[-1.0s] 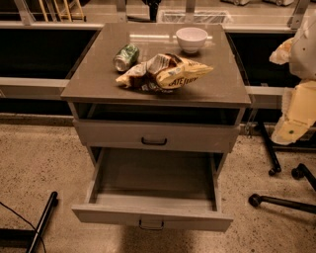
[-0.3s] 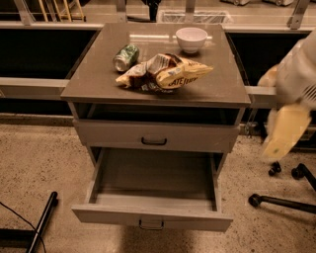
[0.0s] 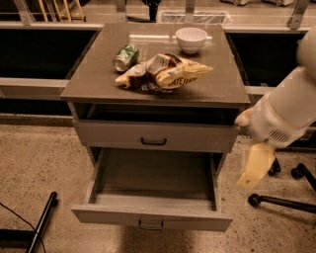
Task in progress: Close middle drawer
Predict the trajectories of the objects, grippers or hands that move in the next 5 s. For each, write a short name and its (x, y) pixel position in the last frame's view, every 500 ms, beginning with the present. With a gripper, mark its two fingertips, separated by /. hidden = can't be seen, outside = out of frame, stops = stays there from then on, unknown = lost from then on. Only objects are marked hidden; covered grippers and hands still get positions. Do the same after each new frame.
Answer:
gray drawer with black handle: (154, 189) (154, 189) (154, 189) (154, 189) (154, 189) (154, 189) (154, 189) (154, 189) (154, 189) (154, 187) (154, 182)
robot gripper: (236, 122)/(242, 185) (233, 132)/(239, 195) (228, 140)/(230, 202) (212, 171)/(216, 234) (208, 172)/(214, 234) (200, 192)/(204, 228) (192, 211)/(195, 222) (191, 219)/(193, 229) (190, 227)/(192, 235) (190, 225)/(194, 238) (189, 215)/(199, 245)

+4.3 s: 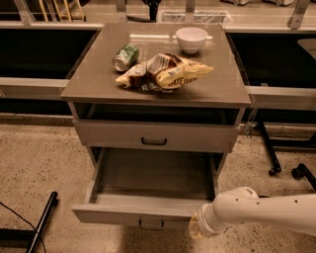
gray drawer with black handle: (154, 189) (154, 184) (154, 179) (155, 174) (155, 174) (155, 172) (155, 167) (156, 163) stops
robot gripper: (190, 228)/(193, 236) (190, 218)/(197, 242) (189, 209)/(202, 249) (188, 203)/(202, 251) (188, 208)/(193, 234) (189, 202)/(191, 219) (192, 191)/(194, 222) (195, 181)/(197, 230) (195, 182)/(198, 232) (192, 186)/(192, 215) (189, 185)/(190, 200)

